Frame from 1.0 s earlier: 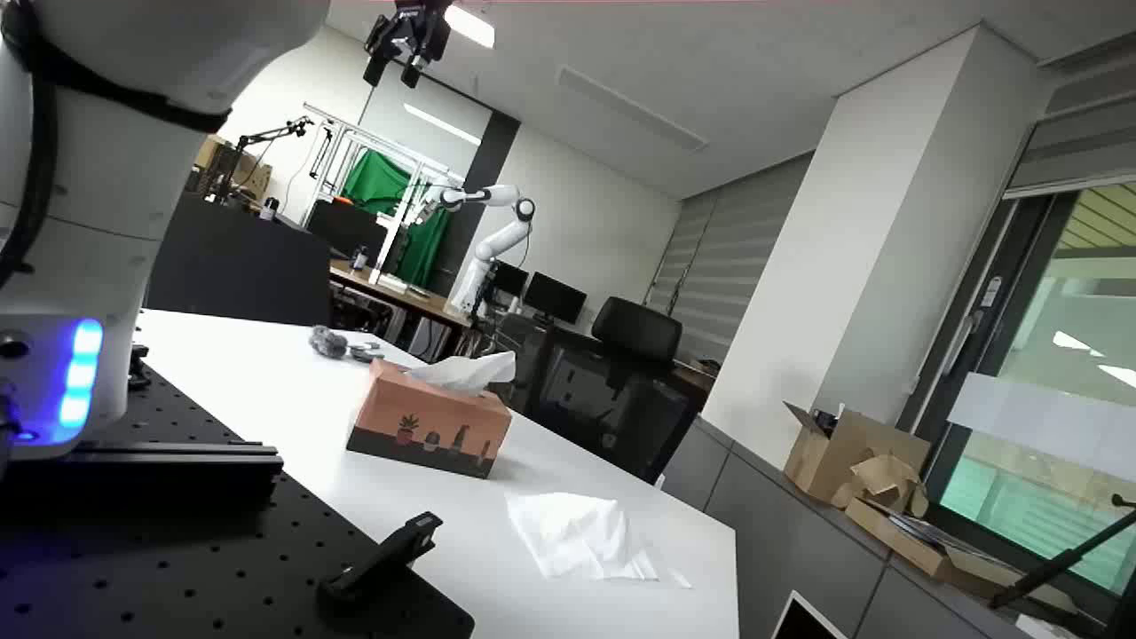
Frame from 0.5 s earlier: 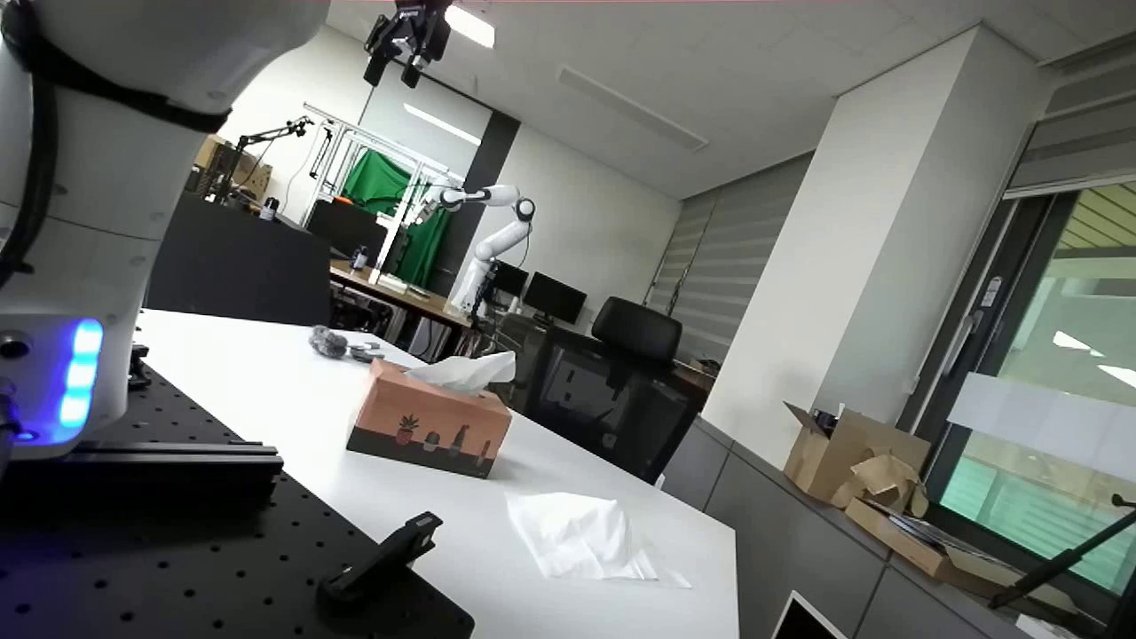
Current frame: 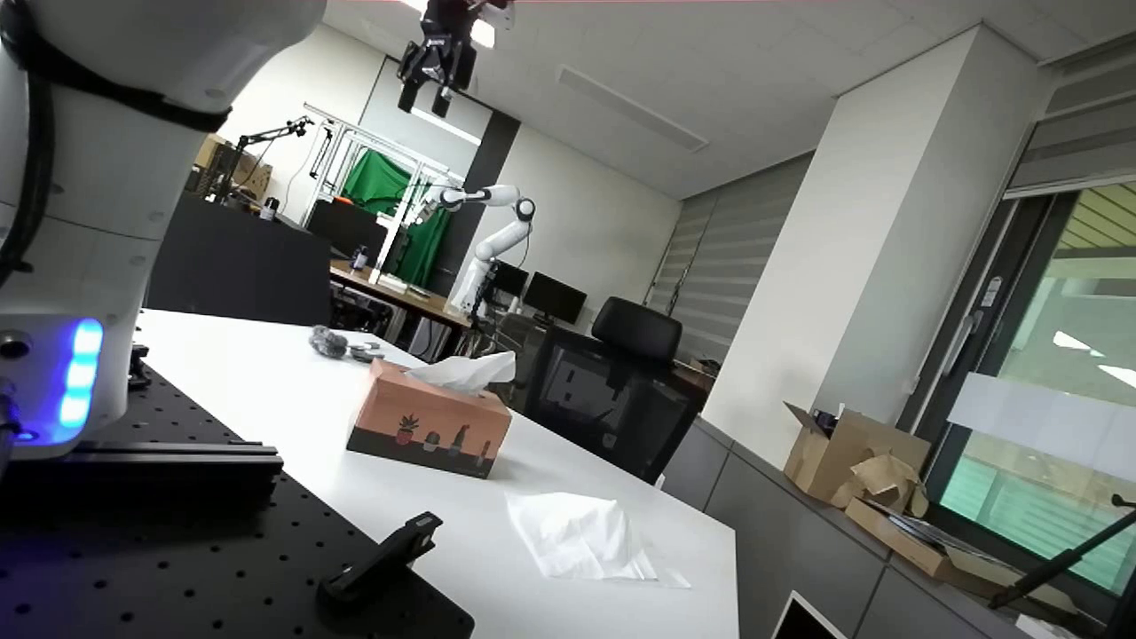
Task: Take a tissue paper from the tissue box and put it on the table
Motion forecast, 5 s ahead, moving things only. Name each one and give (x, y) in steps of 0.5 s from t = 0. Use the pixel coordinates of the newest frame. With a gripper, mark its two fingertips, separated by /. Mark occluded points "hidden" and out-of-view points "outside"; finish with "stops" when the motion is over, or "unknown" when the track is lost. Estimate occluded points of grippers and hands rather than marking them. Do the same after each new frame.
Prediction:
white tissue paper: (465, 373) (465, 373) (465, 373) (465, 373) (465, 373) (465, 373) (465, 372) (465, 371) (465, 369) (466, 362) (471, 347)
gripper: (438, 114)/(406, 110) (492, 212)/(471, 203) (482, 305)/(464, 289) (470, 327)/(451, 308) (472, 331)/(453, 311) (494, 361)/(473, 336) (491, 371)/(479, 340) (478, 373)/(472, 355) (466, 369)/(466, 368) (478, 359)/(477, 359) (495, 331)/(495, 331)

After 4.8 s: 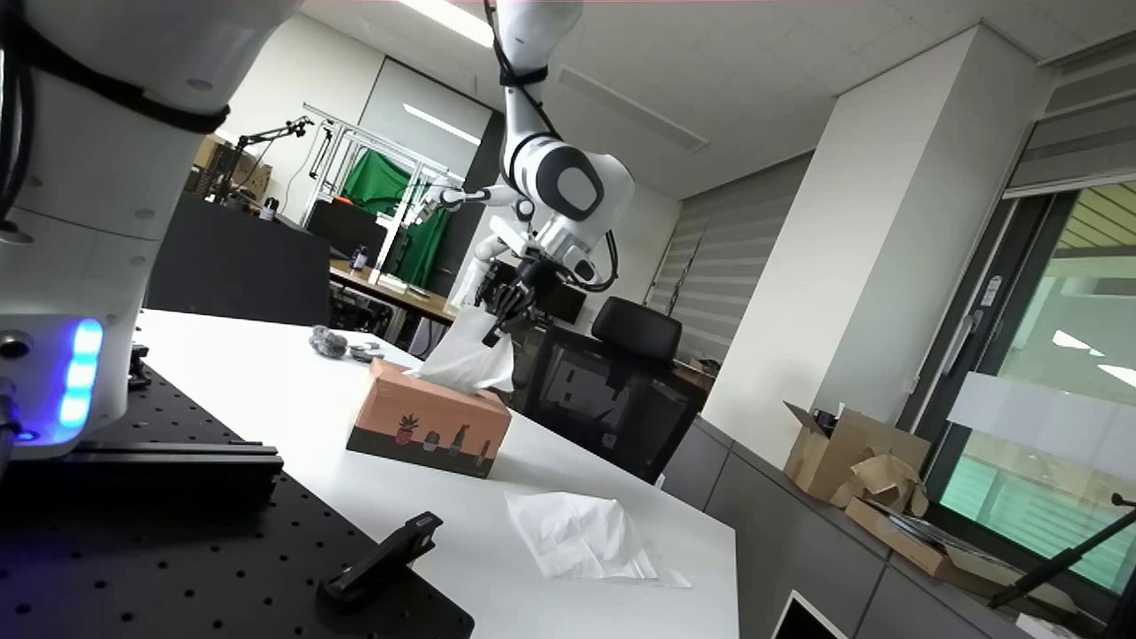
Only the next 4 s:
white tissue paper: (467, 355) (481, 337) (540, 333) (602, 347) (643, 402) (629, 471) (609, 515) (600, 523) (600, 524)
gripper: (488, 344)/(488, 344) (511, 307)/(511, 307) (556, 280)/(556, 280) (629, 299)/(629, 299) (650, 359)/(650, 359) (639, 426)/(639, 426) (594, 482)/(594, 482) (552, 466)/(554, 452) (524, 417)/(527, 397)

